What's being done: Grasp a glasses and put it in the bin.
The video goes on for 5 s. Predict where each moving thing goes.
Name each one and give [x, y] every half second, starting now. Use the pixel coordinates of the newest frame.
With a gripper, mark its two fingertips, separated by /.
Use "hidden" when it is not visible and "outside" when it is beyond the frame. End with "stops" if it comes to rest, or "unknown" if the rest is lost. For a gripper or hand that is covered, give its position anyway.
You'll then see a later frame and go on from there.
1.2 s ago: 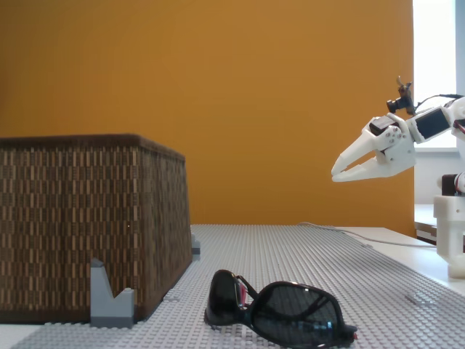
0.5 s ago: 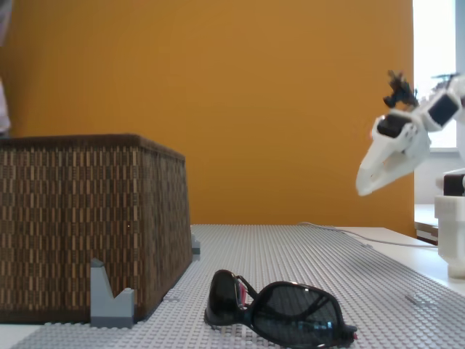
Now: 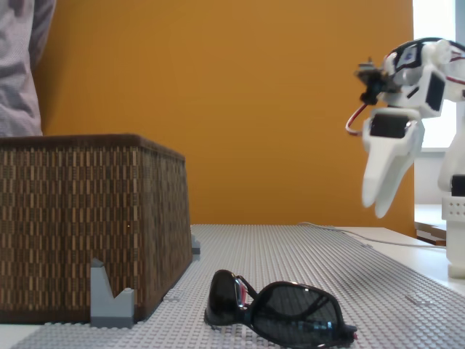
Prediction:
black sunglasses: [280, 309] [280, 309] [280, 309] [284, 309] [275, 290] [244, 227] [216, 107] [162, 71] [127, 127] hidden hidden
white robot gripper: [366, 205]/[379, 217] [320, 212]/[340, 230] [316, 258]/[332, 272] [302, 298]/[316, 302] [284, 281]/[298, 274] [251, 182]/[266, 179] [232, 55]/[243, 56] [184, 22]/[191, 34] [174, 64]/[176, 93] [233, 89]/[236, 113] [292, 113]/[296, 133]

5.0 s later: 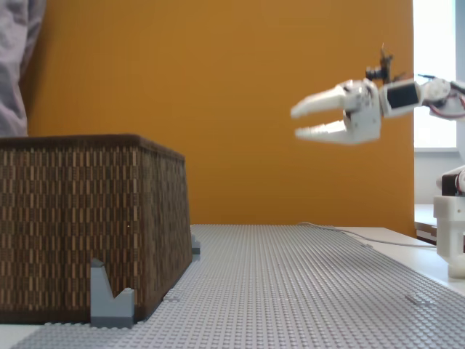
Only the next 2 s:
white robot gripper: [292, 113]/[296, 133] [312, 137]/[317, 153] [315, 140]/[318, 154] [314, 149]/[316, 161] [313, 147]/[315, 160]

